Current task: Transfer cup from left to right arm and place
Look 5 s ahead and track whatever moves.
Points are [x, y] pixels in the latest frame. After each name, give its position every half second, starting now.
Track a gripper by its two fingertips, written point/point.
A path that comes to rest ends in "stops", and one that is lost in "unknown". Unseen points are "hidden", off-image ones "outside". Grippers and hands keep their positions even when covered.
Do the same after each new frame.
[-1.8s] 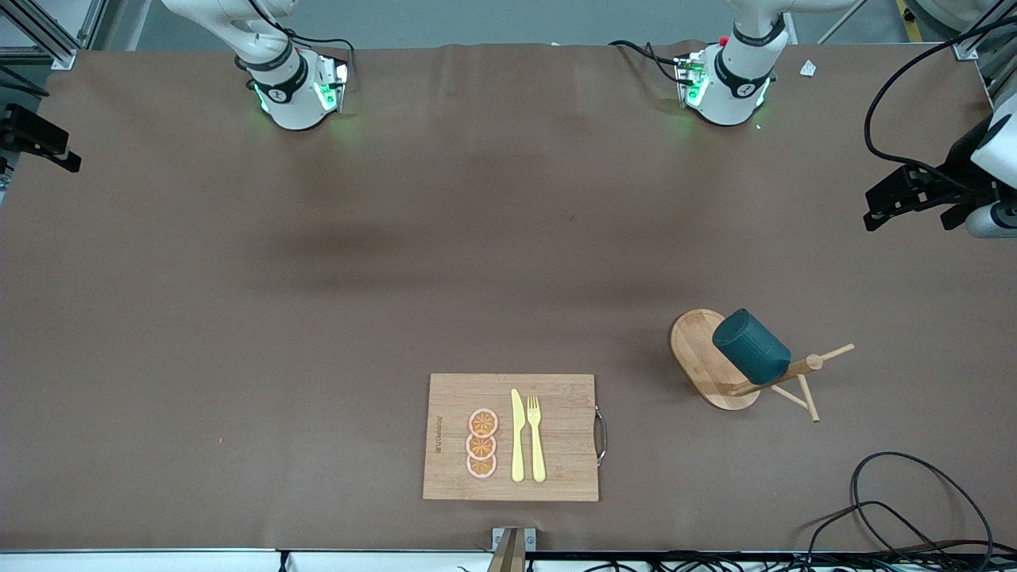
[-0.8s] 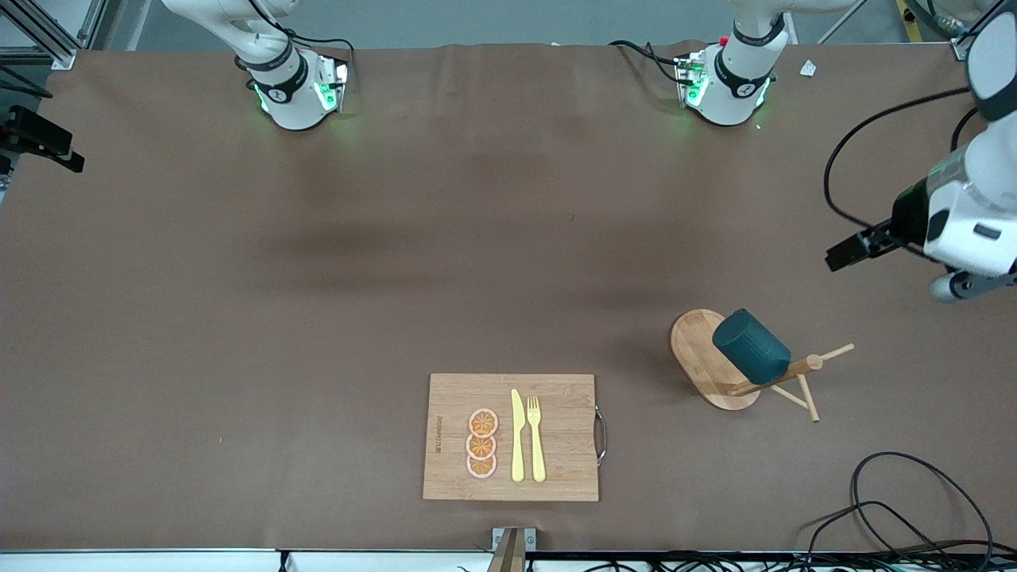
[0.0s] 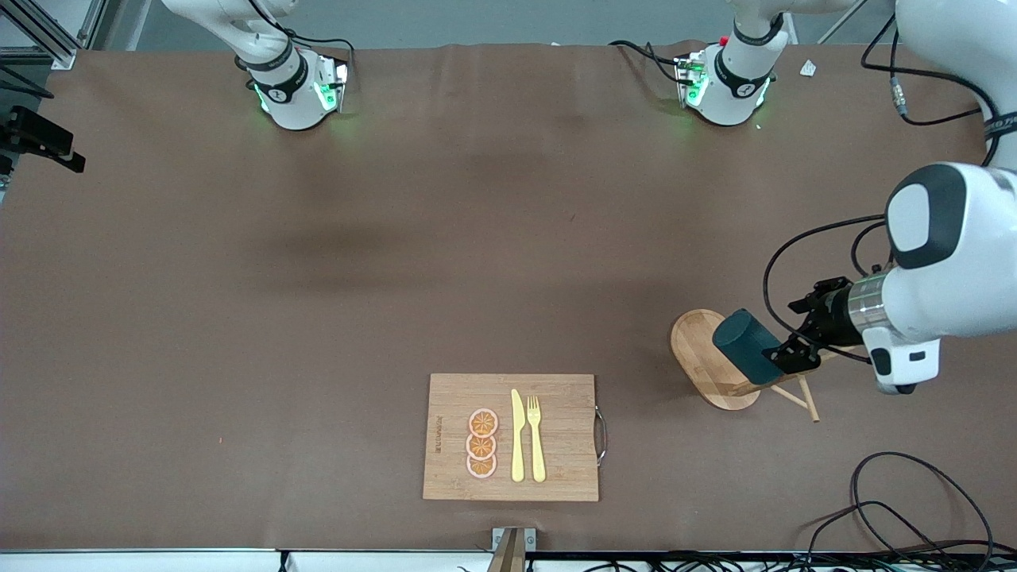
dark teal cup: [752, 345] [752, 345] [751, 346] [750, 346] [748, 344] [737, 327] [721, 309] [684, 290] [612, 267] [540, 244] [483, 229]
robot's left gripper: [768, 354]/[792, 311] [755, 369]/[776, 326] [746, 375]/[766, 333] [745, 374]/[763, 337] [744, 373]/[762, 335] [738, 357]/[755, 317] [723, 342]/[740, 301] [688, 322]/[706, 279] [625, 301]/[649, 261] [527, 267]/[562, 238] [446, 226]/[488, 211]

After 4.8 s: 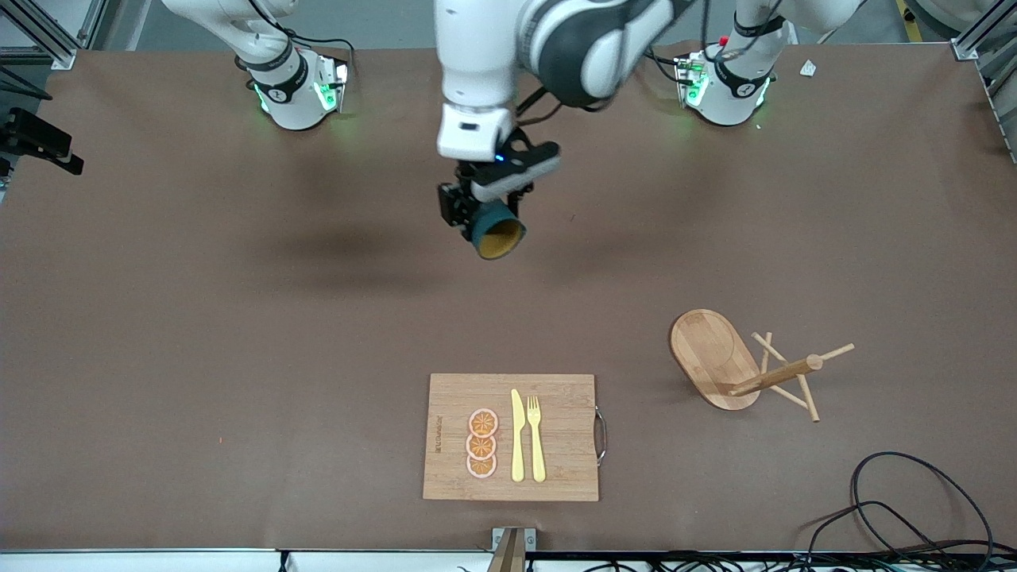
dark teal cup: [494, 229] [464, 230] [433, 232] [451, 261] [451, 262] [459, 256] stops
robot's left gripper: [469, 237]/[510, 218] [425, 223]/[468, 215] [413, 233]/[453, 236] [434, 259]/[469, 264] [433, 259]/[468, 265] [439, 255]/[478, 255] [429, 229]/[470, 221] [437, 211]/[487, 201] [503, 239]/[561, 234] [631, 301]/[693, 301] [736, 283]/[803, 287]
robot's right gripper: [10, 170]/[79, 168] [9, 170]/[78, 168] [2, 171]/[71, 171] [12, 200]/[78, 200] [27, 252]/[87, 254] [20, 265]/[79, 271] [90, 262]/[136, 286] [182, 273]/[217, 306] [270, 269]/[306, 300] [338, 238]/[357, 281] [426, 212]/[424, 254]

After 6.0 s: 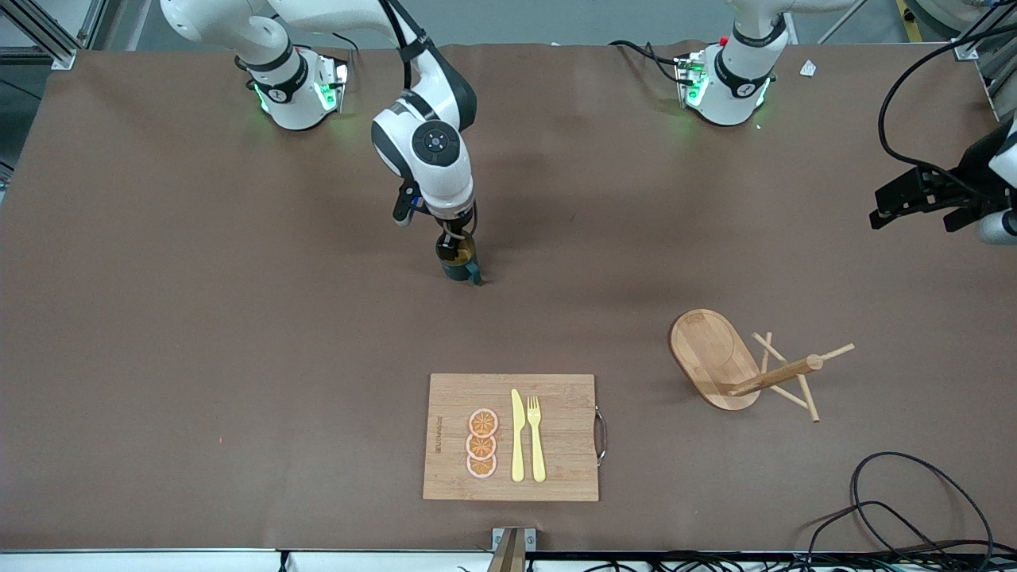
dark teal cup: [459, 256] [458, 257] [455, 262] [451, 270] [389, 274] [317, 281] [239, 289] [214, 297] [214, 303] [222, 302] [223, 302]
robot's left gripper: [875, 222]/[943, 225] [870, 197]/[938, 197] [877, 211]/[947, 213] [863, 212]/[934, 211] [866, 214]/[936, 213] [864, 219]/[933, 218] [865, 222]/[934, 220] [866, 223]/[935, 222] stops
robot's right gripper: [465, 216]/[455, 252] [469, 229]/[464, 248] [466, 238]/[466, 241] [440, 250]/[441, 252] [390, 264]/[393, 265] [308, 284]/[311, 284] [219, 305]/[221, 303] [205, 316]/[205, 313] [209, 319]/[209, 317] [220, 319]/[219, 317] [220, 324]/[221, 301]

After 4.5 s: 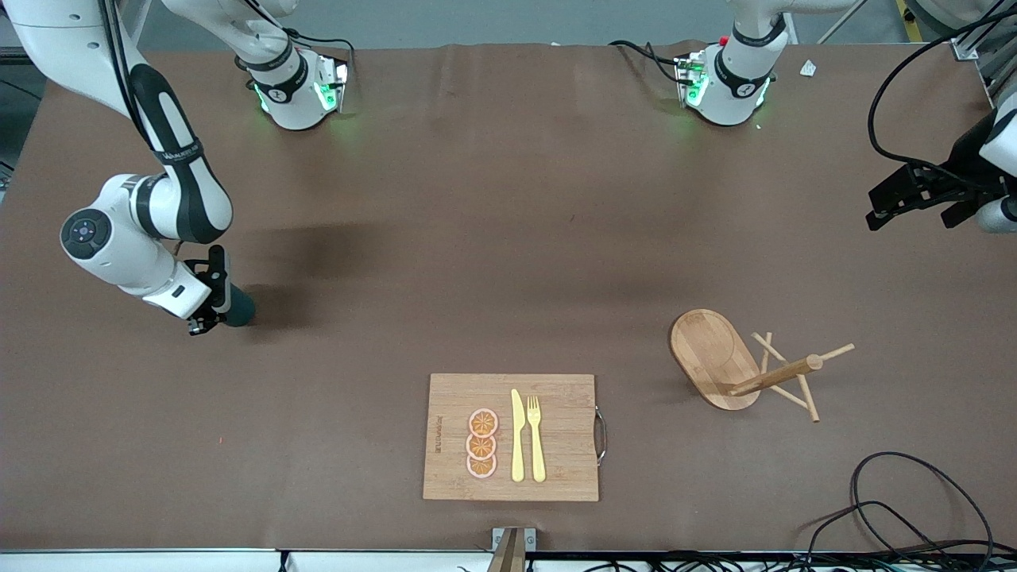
robot's right gripper: [220, 320]/[219, 316] [219, 325]/[220, 299] [179, 327]/[202, 285] [147, 303]/[189, 269] [95, 276]/[150, 259] [53, 252]/[113, 251] [23, 250]/[88, 250] [36, 237]/[99, 239] [21, 206]/[86, 211] [26, 181]/[92, 187] [22, 164]/[87, 169]

